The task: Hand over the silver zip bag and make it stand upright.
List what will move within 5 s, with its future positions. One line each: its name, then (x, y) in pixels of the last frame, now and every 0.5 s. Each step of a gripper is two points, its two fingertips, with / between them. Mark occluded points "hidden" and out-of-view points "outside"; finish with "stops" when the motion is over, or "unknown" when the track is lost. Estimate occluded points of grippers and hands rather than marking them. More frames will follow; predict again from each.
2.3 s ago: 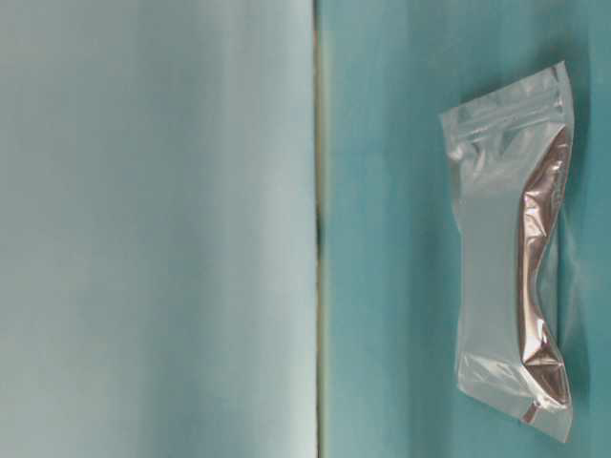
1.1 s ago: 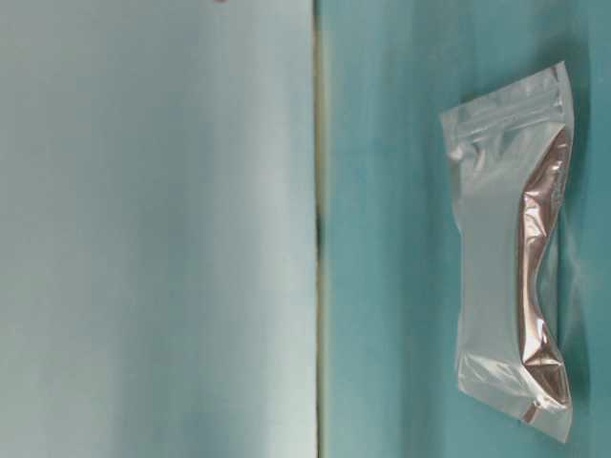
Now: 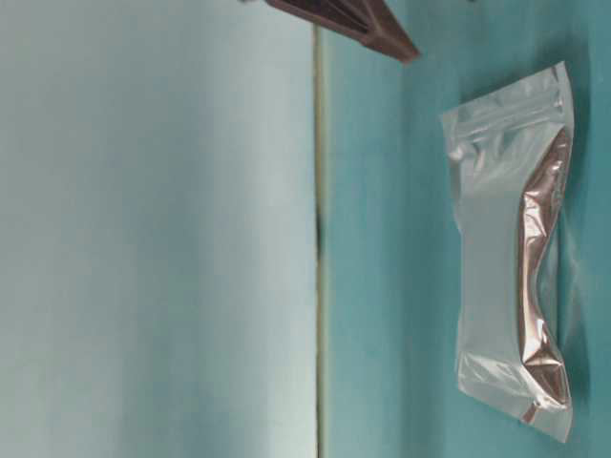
silver zip bag: (510, 252) (510, 252) (510, 252) (510, 252) (507, 251) (503, 252) (495, 264) (487, 276) (441, 268) (387, 238) (348, 215)
left gripper: (413, 58)/(472, 0) (448, 106)/(508, 44) (463, 150)/(518, 90) (464, 179)/(517, 117) (483, 184)/(517, 144) (508, 175)/(514, 169) (481, 180)/(487, 174) (454, 186)/(460, 180) (365, 210)/(370, 204) (287, 213)/(291, 208) (250, 207)/(253, 203)

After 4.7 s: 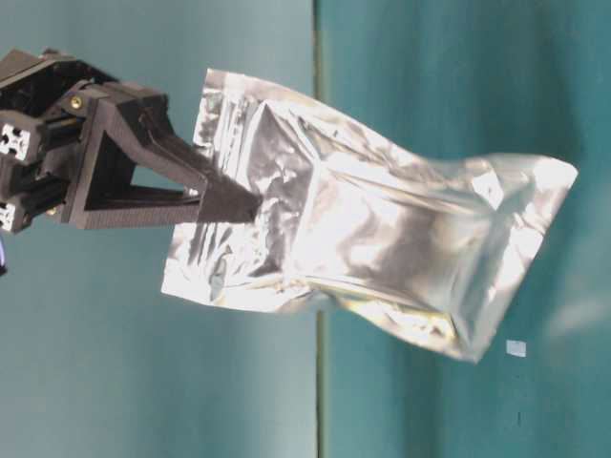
silver zip bag: (361, 218) (338, 213) (330, 199) (346, 201) (350, 198) (350, 198) (350, 193) (344, 202) (345, 203) (353, 199) (353, 198)
left gripper: (258, 207)/(261, 203) (244, 206)/(247, 202) (248, 197)/(250, 194) (264, 199)/(267, 195) (268, 192)/(271, 189) (269, 193)/(271, 190) (266, 193)/(268, 190) (265, 200)/(267, 197) (266, 202)/(268, 199) (269, 199)/(271, 196) (271, 198)/(272, 196)
right gripper: outside outside outside outside outside outside outside outside outside (274, 422)/(271, 423) (283, 408)/(280, 408)

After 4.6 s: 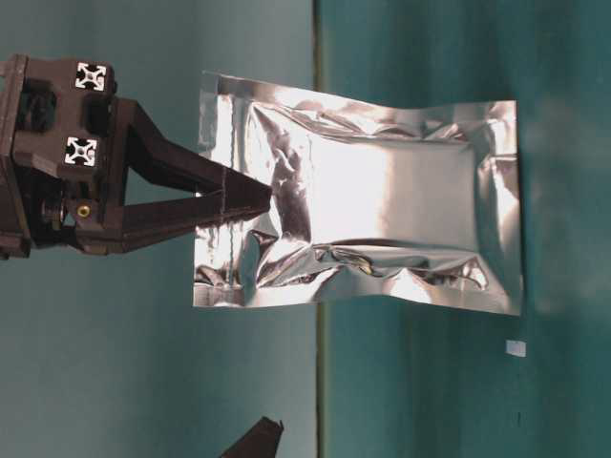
left gripper: (270, 198)/(272, 196) (271, 198)/(272, 196) (271, 198)/(272, 196) (272, 198)/(273, 195) (272, 196)/(273, 193) (275, 194)/(276, 192) (276, 194)/(277, 191) (279, 193)/(280, 191) (282, 193)/(283, 190) stops
right gripper: (274, 422)/(271, 423) (286, 403)/(283, 403) (298, 385)/(295, 384) (282, 387)/(279, 386) (262, 389)/(256, 387) (336, 379)/(309, 368) (399, 343)/(358, 333) (419, 292)/(380, 288) (437, 246)/(406, 245) (446, 212)/(418, 214) (448, 188)/(421, 191)

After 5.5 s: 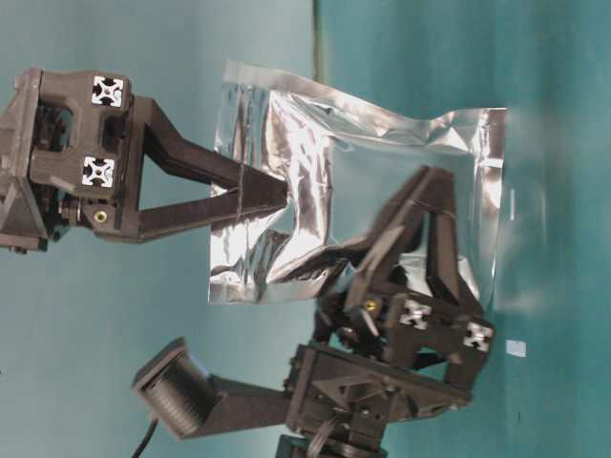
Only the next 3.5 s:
left gripper: (286, 194)/(287, 191) (291, 190)/(291, 187) (292, 190)/(292, 188) (257, 191)/(260, 189) (171, 147)/(181, 148) (129, 100)/(137, 101) (130, 88)/(137, 92) (132, 82)/(138, 87)

